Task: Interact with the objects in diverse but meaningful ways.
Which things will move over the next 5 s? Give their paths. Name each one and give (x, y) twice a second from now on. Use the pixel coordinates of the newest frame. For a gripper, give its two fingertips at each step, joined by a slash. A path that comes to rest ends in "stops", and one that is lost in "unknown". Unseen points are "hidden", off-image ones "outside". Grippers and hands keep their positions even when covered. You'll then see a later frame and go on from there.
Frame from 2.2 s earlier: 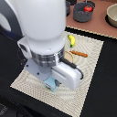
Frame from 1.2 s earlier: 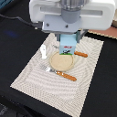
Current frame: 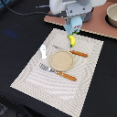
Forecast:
light blue milk carton: (73, 25) (72, 22) (67, 23) (61, 27) (56, 31) (55, 32) stops
gripper: (70, 20)/(81, 18) (70, 18)/(80, 15) (65, 19)/(74, 16) (59, 24)/(66, 21) (53, 29)/(60, 26) (56, 21)/(69, 16) (57, 12)/(70, 6) (50, 21)/(65, 16) (40, 34)/(56, 29) (40, 42)/(55, 38) (38, 49)/(52, 45)

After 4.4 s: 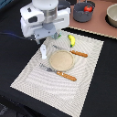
white toy fish: (44, 52) (42, 52) (41, 52) (40, 53) (39, 53) (37, 52) (36, 51) (36, 47) (39, 44) (43, 41) (52, 41)
gripper: (40, 40)/(55, 36) (39, 48)/(54, 43) (32, 52)/(46, 49) (28, 55)/(43, 52) (28, 55)/(43, 52) (34, 54)/(41, 53) (35, 54)/(39, 53) (34, 49)/(39, 48) (34, 48)/(39, 47) (42, 44)/(47, 43) (50, 44)/(55, 43)

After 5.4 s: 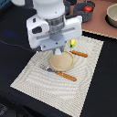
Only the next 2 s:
white toy fish: (57, 48) (59, 52) (61, 57) (62, 63) (63, 63)
gripper: (55, 50)/(61, 49) (58, 55)/(63, 54) (59, 59)/(64, 58) (62, 63)/(67, 62) (60, 58)/(77, 55)

